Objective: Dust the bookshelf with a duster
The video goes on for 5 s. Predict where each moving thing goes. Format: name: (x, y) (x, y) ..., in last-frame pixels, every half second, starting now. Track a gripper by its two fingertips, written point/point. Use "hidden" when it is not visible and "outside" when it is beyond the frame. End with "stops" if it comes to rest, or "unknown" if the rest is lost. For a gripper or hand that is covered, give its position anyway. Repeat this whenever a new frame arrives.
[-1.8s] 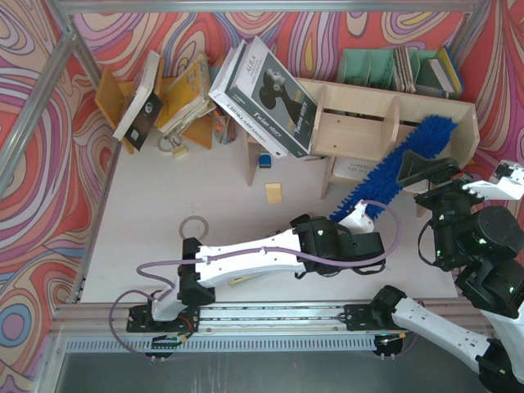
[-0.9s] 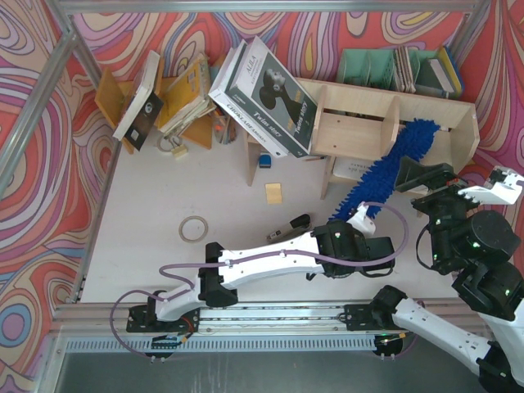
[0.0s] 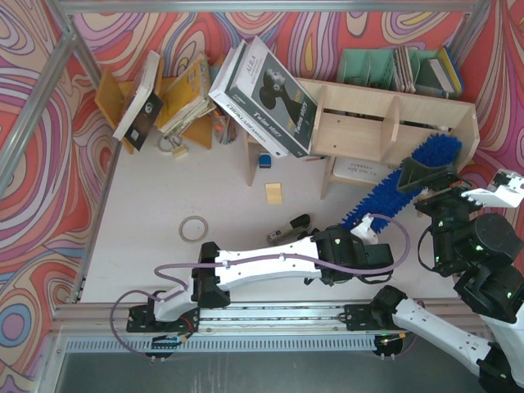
blue fluffy duster: (388, 193) (367, 185) (371, 175) (377, 174) (374, 205) (350, 223) (347, 228) (343, 217) (333, 200) (326, 187) (330, 190)
robot's left gripper: (313, 261)/(319, 268) (303, 254)/(310, 260) (302, 243)/(310, 249) (307, 251)/(314, 257) (296, 263)/(302, 270) (271, 270)/(276, 277) (275, 273)/(279, 280) (273, 262)/(278, 269) (275, 239)/(281, 244) (281, 236)/(288, 241) (291, 242)/(297, 247)
robot's right gripper: (408, 159)/(436, 175) (404, 160)/(433, 176) (406, 162)/(435, 178) (406, 162)/(435, 178) (408, 161)/(436, 177) (391, 163)/(425, 175) (390, 162)/(427, 172) (385, 166)/(423, 175) (381, 166)/(418, 175) (380, 160)/(418, 168) (376, 162)/(415, 167)

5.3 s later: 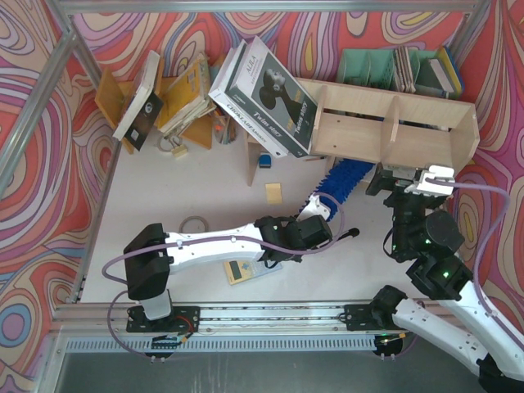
blue fluffy duster: (332, 191) (330, 191) (327, 193) (325, 195) (323, 196) (322, 198) (330, 208) (330, 210) (332, 211) stops
robot's left gripper: (292, 243)/(299, 248) (290, 245)/(297, 249) (290, 245)/(297, 250) (290, 246)/(296, 250) (292, 245)/(299, 249) (292, 244)/(299, 248) (304, 234)/(307, 236) (289, 247)/(302, 256) (290, 259)/(304, 271) (297, 261)/(307, 269) (297, 260)/(303, 265)
robot's right gripper: (381, 163)/(420, 169) (378, 164)/(418, 169) (377, 164)/(417, 169) (377, 164)/(416, 169) (376, 164)/(415, 169) (375, 164)/(414, 169) (375, 164)/(414, 169) (369, 165)/(406, 170) (356, 172)/(391, 177) (359, 172)/(393, 179) (361, 171)/(396, 178)

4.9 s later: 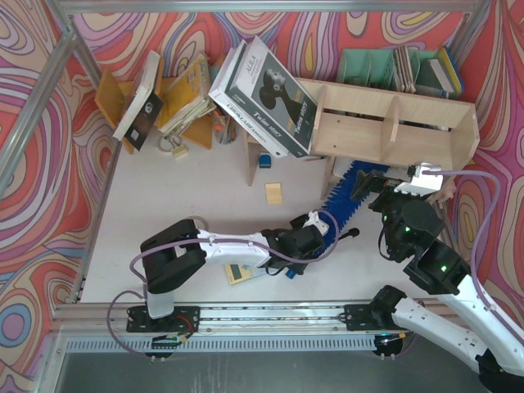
blue fluffy duster: (337, 214) (335, 203) (332, 194) (327, 192) (324, 193) (326, 193) (328, 192) (330, 192) (332, 192) (332, 193) (339, 195)
robot's left gripper: (299, 262)/(305, 266) (296, 245)/(303, 250) (300, 238)/(308, 242) (300, 236)/(308, 239) (299, 235)/(306, 239) (301, 236)/(309, 240) (297, 237)/(312, 246) (296, 241)/(307, 247) (296, 246)/(303, 251) (297, 244)/(304, 249) (309, 239)/(317, 244)
robot's right gripper: (360, 172)/(395, 178) (371, 170)/(407, 177) (384, 170)/(422, 177) (326, 193)/(355, 197) (315, 203)/(338, 213) (313, 202)/(322, 209) (316, 205)/(320, 209) (317, 207)/(320, 210) (316, 210)/(320, 214) (345, 187)/(360, 201) (401, 165)/(426, 178)

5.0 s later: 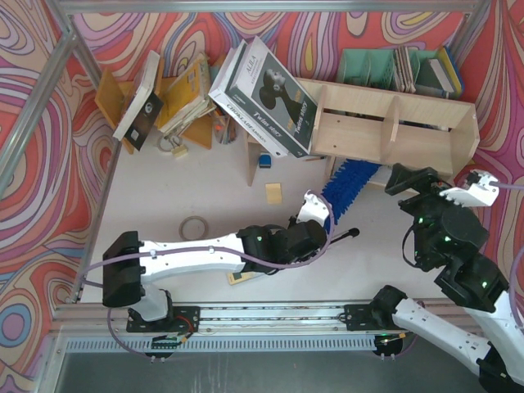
blue fluffy duster: (337, 194) (361, 201) (371, 207) (369, 211) (361, 208) (337, 201) (325, 198) (330, 196) (336, 198) (355, 204) (351, 203)
robot's left gripper: (307, 240)/(314, 244) (335, 243)/(341, 249) (318, 251)/(323, 258) (323, 245)/(329, 251) (315, 253)/(321, 259) (295, 237)/(302, 242) (290, 241)/(297, 246) (295, 248)/(302, 252) (295, 237)/(303, 242) (306, 251)/(311, 257) (312, 252)/(318, 258)
robot's right gripper: (397, 165)/(421, 179) (417, 163)/(450, 175) (405, 169)/(439, 179) (411, 172)/(444, 184) (413, 173)/(445, 187) (410, 173)/(443, 186) stops

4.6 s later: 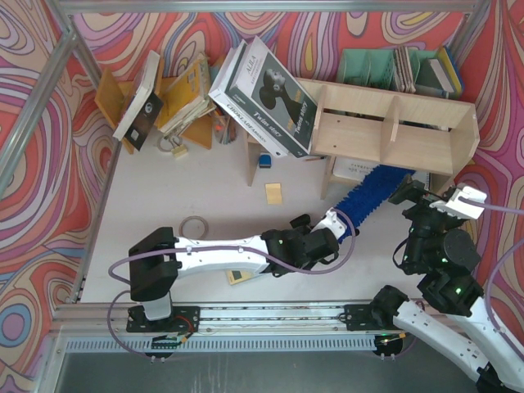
blue fluffy duster: (358, 205) (349, 202) (341, 200) (344, 216) (347, 233) (344, 239) (333, 227) (318, 218) (337, 219) (356, 219) (360, 224)
robot's left gripper: (308, 252)/(314, 258) (306, 249)/(312, 255) (300, 241)/(306, 246) (304, 254)/(309, 260) (292, 266)/(296, 274) (292, 272)/(296, 280) (285, 259)/(289, 265) (278, 251)/(283, 257) (289, 246)/(295, 252) (311, 249)/(316, 255) (312, 255)/(316, 262)

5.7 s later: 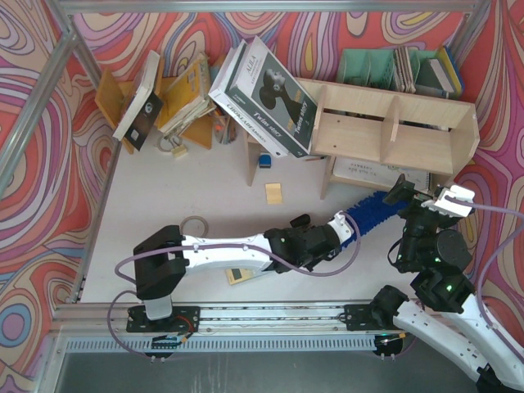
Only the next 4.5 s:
blue fluffy duster: (358, 221) (358, 227) (356, 227) (354, 232) (346, 223) (334, 217) (309, 216) (312, 216) (315, 216) (317, 215)
robot's left gripper: (314, 249)/(318, 256) (309, 256)/(314, 263) (307, 253)/(312, 260) (303, 262)/(307, 269) (305, 253)/(310, 260) (298, 251)/(303, 257) (272, 256)/(279, 261) (278, 262)/(284, 267) (274, 250)/(280, 255) (280, 259)/(286, 264)

